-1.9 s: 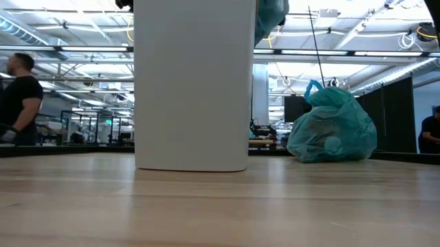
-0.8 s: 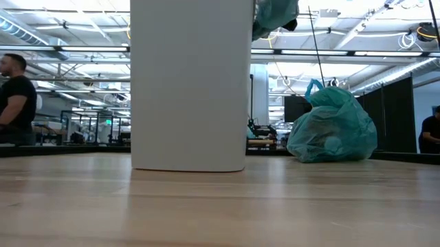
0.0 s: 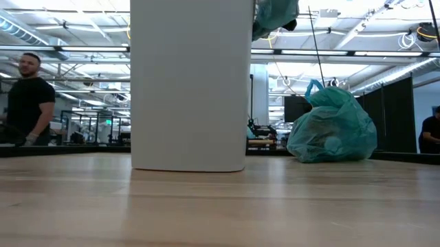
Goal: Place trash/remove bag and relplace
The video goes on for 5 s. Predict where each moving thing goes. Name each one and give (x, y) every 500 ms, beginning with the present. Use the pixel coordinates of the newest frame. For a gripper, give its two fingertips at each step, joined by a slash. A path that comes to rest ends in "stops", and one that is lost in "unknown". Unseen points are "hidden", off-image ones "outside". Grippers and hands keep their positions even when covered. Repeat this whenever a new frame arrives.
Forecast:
empty teal bin liner: (232, 14) (232, 14) (230, 14) (228, 14) (226, 13) (223, 7) (221, 4) stops
robot's right gripper: (251, 39)/(251, 39) (251, 39)/(251, 39) (250, 38)/(250, 38) (250, 37)/(250, 37) (248, 36)/(248, 36) (249, 26)/(249, 26) (244, 10)/(248, 14) outside outside outside outside

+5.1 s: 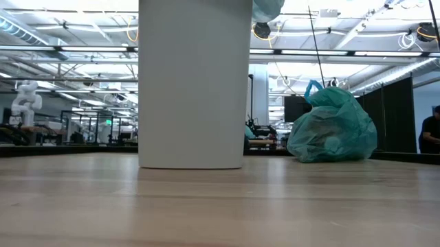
white trash bin: (193, 78) (193, 78) (193, 78) (192, 78) (192, 78) (200, 78) (217, 78) (221, 78) stops
empty teal bin liner: (219, 6) (217, 7) (217, 7) (215, 8) (212, 8) (210, 8) (215, 10) (218, 11) (219, 11) stops
robot's left gripper: outside outside outside outside (170, 12)/(170, 12) (165, 41)/(165, 41) (167, 48)/(167, 48) (170, 47)/(170, 47) stops

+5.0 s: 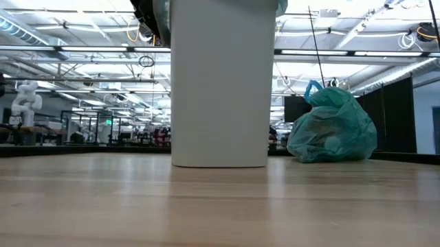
white trash bin: (221, 78) (223, 78) (225, 78) (215, 78) (209, 78) (207, 77) (202, 77) (201, 78) (201, 78) (199, 78) (197, 78)
empty teal bin liner: (221, 11) (221, 12) (223, 15) (225, 20) (224, 19) (223, 16) (222, 15) (220, 15) (217, 14) (213, 13) (208, 12)
robot's left gripper: (170, 46)/(170, 46) (174, 45)/(174, 45) (176, 43)/(176, 43) (178, 42)/(178, 42) (175, 44)/(175, 44) (174, 44)/(175, 44) (167, 33)/(169, 33) (165, 3)/(165, 0) outside outside outside
robot's right gripper: outside (245, 18)/(246, 19) (251, 42)/(251, 42) (256, 62)/(256, 62) (255, 45)/(256, 47) (252, 41)/(257, 47) (256, 19)/(261, 27) (261, 8)/(265, 16) outside outside outside

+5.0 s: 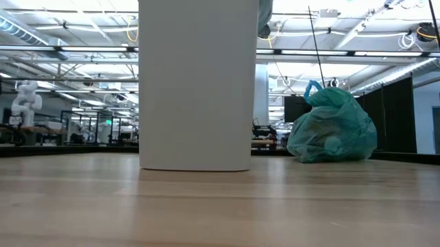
empty teal bin liner: (208, 12) (206, 12) (206, 12) (206, 12) (207, 13) (208, 13) (209, 13) (214, 13) (217, 14) stops
robot's left gripper: outside outside outside outside outside outside outside (145, 8)/(145, 8) (145, 9)/(145, 9) (144, 7)/(144, 7) (147, 5)/(147, 5)
robot's right gripper: outside outside outside outside outside outside outside outside outside outside (201, 21)/(201, 21)

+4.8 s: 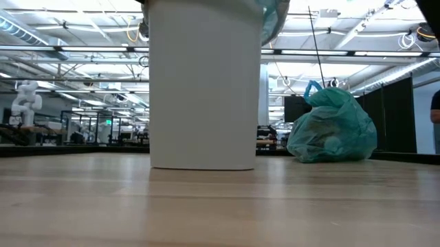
white trash bin: (204, 78) (205, 78) (208, 78) (211, 78) (213, 78) (215, 78) (225, 78) stops
empty teal bin liner: (217, 14) (218, 14) (220, 13) (221, 13) (221, 13) (223, 13) (230, 13) stops
robot's left gripper: (147, 5)/(147, 5) (146, 5)/(146, 5) (148, 2)/(148, 2) (148, 2)/(148, 2) outside outside (170, 16)/(170, 16) stops
robot's right gripper: (207, 1)/(207, 1) (200, 39)/(200, 39) (207, 45)/(207, 45) (211, 64)/(211, 64) (203, 32)/(203, 32) (199, 68)/(199, 68) (209, 42)/(209, 42) (213, 69)/(213, 69) (218, 50)/(218, 50) (208, 82)/(208, 82) (209, 46)/(209, 46)

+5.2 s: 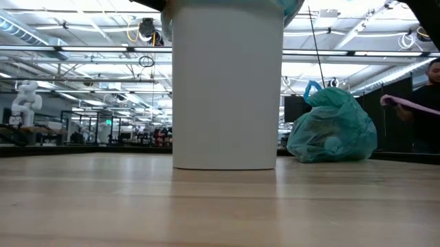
robot's left gripper: (170, 15)/(170, 15) (169, 17)/(169, 17) (169, 16)/(169, 16) (169, 16)/(169, 16) (168, 16)/(168, 16) (168, 16)/(168, 16) (167, 17)/(167, 17) (169, 15)/(169, 15) outside (179, 16)/(179, 16) outside
robot's right gripper: (205, 34)/(205, 34) (198, 75)/(198, 75) (202, 65)/(202, 65) (203, 71)/(203, 71) (203, 55)/(203, 55) (198, 40)/(198, 40) outside outside outside outside outside

